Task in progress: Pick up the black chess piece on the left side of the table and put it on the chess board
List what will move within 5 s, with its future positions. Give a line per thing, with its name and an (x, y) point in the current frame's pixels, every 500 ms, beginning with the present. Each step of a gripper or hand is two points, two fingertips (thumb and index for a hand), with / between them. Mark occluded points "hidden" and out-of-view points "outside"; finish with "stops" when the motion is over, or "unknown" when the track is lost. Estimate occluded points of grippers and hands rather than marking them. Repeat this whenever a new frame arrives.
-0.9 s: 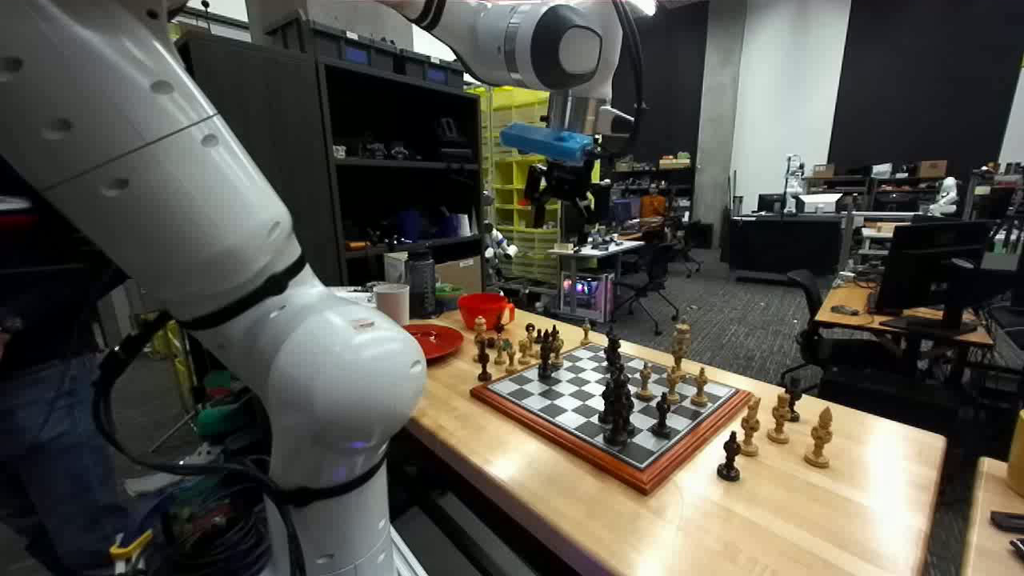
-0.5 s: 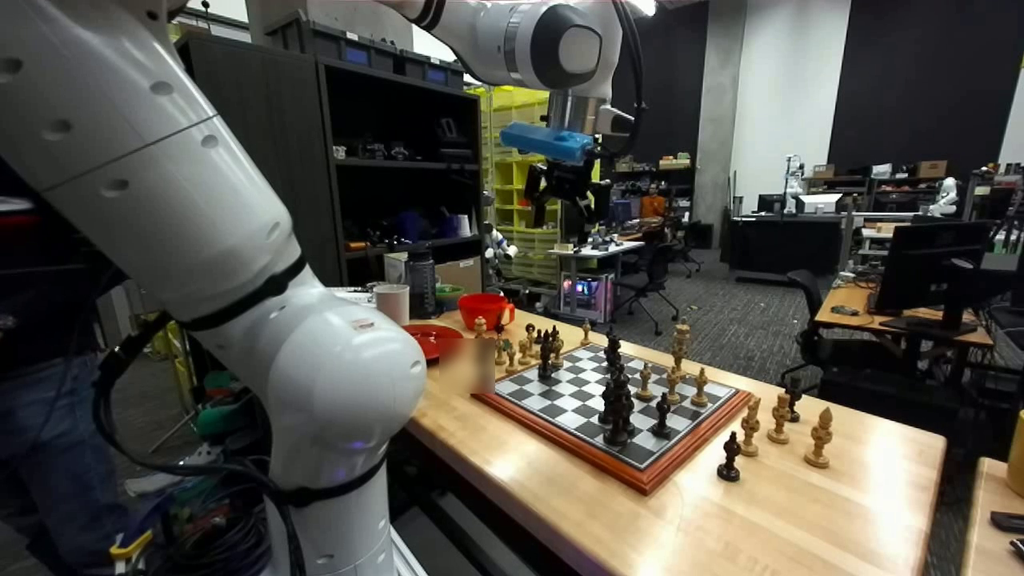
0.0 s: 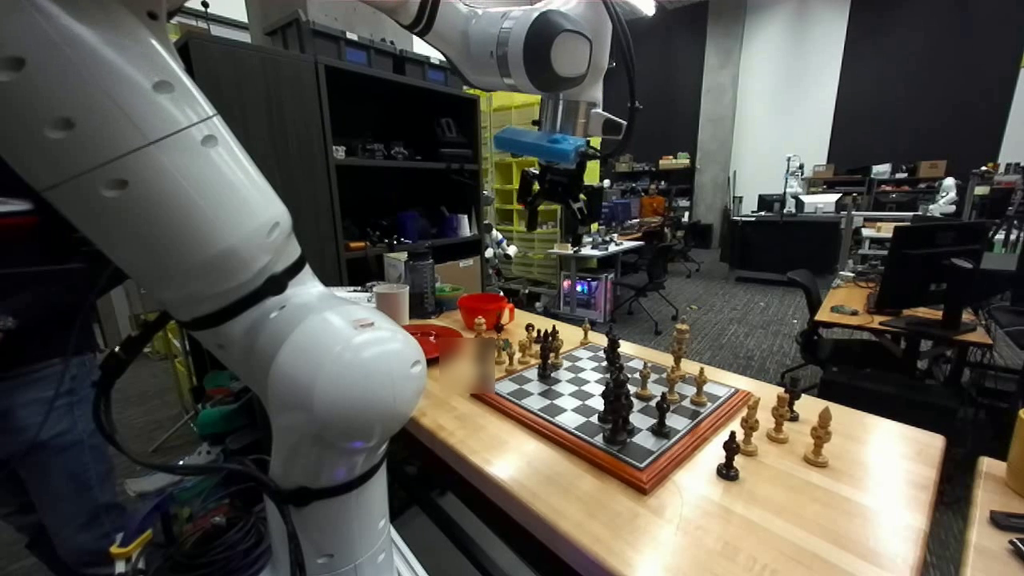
black two-finger gripper: (530, 230)/(581, 235) (477, 266)/(525, 271) (442, 295)/(493, 296) (435, 308)/(485, 305) (434, 310)/(483, 307) (432, 314)/(482, 312) (436, 322)/(484, 320) (443, 337)/(491, 333) (452, 343)/(498, 340) (465, 345)/(495, 342) (478, 346)/(490, 344)
human hand: outside outside outside outside outside (6, 469)/(24, 482) (46, 450)/(62, 462) (7, 437)/(11, 452) (156, 402)/(171, 409) outside outside

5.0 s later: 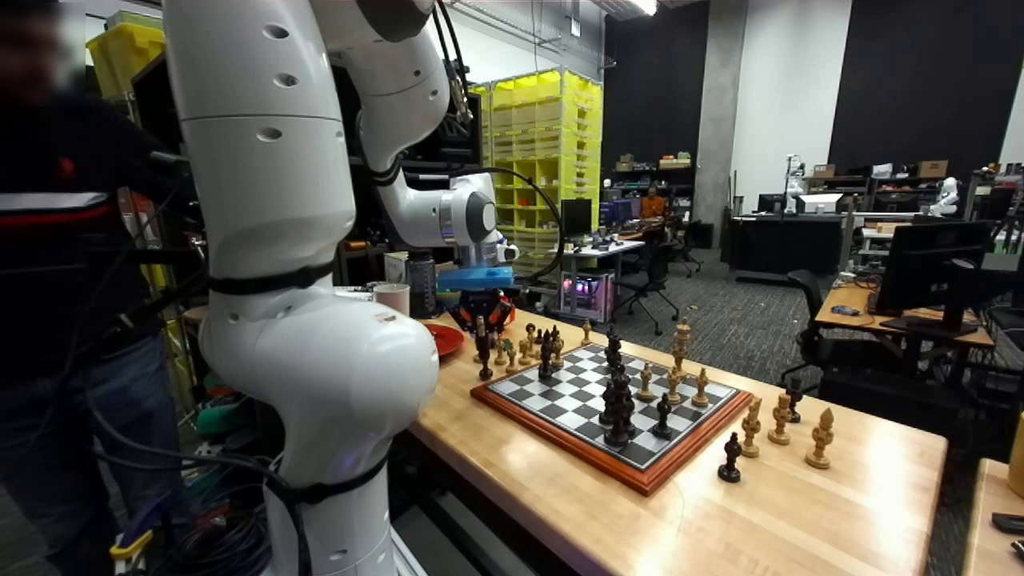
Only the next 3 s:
black chess piece: (485, 358) (499, 325) (522, 327) (549, 347) (555, 367) stops
black two-finger gripper: (478, 346)/(490, 344) (493, 313)/(504, 312) (516, 314)/(527, 313) (543, 332)/(554, 330) (549, 351)/(561, 352) (533, 354)/(573, 358) (524, 337)/(570, 340)

